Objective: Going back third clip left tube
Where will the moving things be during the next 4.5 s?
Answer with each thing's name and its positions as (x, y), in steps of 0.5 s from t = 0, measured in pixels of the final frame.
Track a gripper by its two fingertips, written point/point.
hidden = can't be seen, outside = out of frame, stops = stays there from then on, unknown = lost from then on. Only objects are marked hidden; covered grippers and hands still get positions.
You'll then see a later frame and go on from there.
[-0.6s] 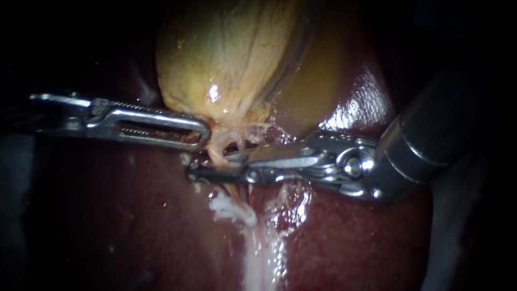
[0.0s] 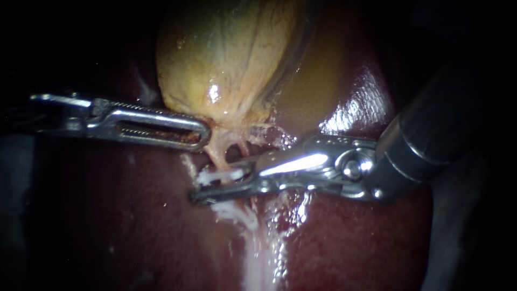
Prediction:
white plastic surgical clip: (220, 175) (226, 172) (232, 168) (228, 172) (224, 175) (221, 176) (219, 175) stops
right gripper: (191, 197)/(207, 170) (202, 195)/(223, 160) (214, 192)/(238, 151) (214, 195)/(236, 153) (214, 197)/(234, 155) (205, 206)/(224, 166) (199, 213)/(218, 175) (230, 200)/(243, 161) (273, 196)/(279, 151) (305, 196)/(304, 145)

